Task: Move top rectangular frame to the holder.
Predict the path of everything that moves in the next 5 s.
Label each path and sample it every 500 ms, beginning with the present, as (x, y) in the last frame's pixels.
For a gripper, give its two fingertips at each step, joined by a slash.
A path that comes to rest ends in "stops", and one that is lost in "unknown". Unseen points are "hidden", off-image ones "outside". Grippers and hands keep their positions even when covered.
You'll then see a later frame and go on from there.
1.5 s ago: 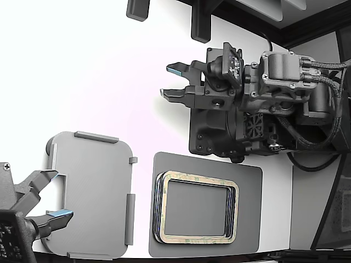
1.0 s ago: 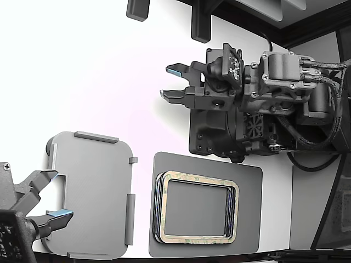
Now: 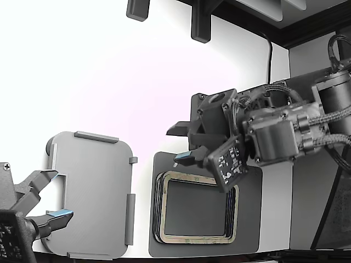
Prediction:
right gripper: (174, 161)/(167, 133) (177, 179)/(165, 160) (180, 197)/(163, 186) (184, 215)/(161, 213) (181, 215)/(161, 213) (179, 215)/(160, 213) (176, 214)/(159, 212) (173, 214)/(159, 212) (171, 213)/(159, 212) (167, 212)/(160, 211) (167, 211)/(162, 211)

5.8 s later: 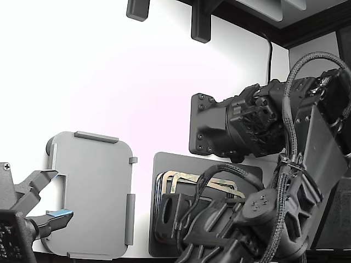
tan rectangular frame: (203, 213) (202, 226) (166, 240) (141, 226) (117, 211) (97, 199) (95, 197) (94, 195) stops
right gripper: (172, 208)/(167, 207) (175, 208)/(171, 205) (152, 195)/(150, 190) (133, 177)/(133, 172) (115, 160)/(115, 155) (100, 146)/(100, 141) (97, 144)/(98, 139) stops

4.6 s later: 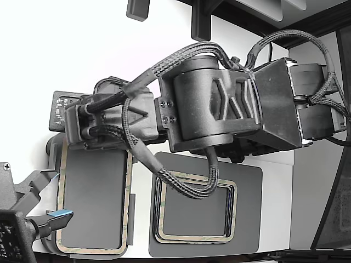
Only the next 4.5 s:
right gripper: (97, 144)/(97, 139) (96, 144)/(97, 139) (96, 144)/(97, 139) (96, 144)/(97, 139) (96, 149)/(97, 138) (97, 146)/(98, 128) (111, 90)/(106, 93) (140, 35)/(131, 60) (159, 56)/(152, 79) (167, 64)/(161, 87)

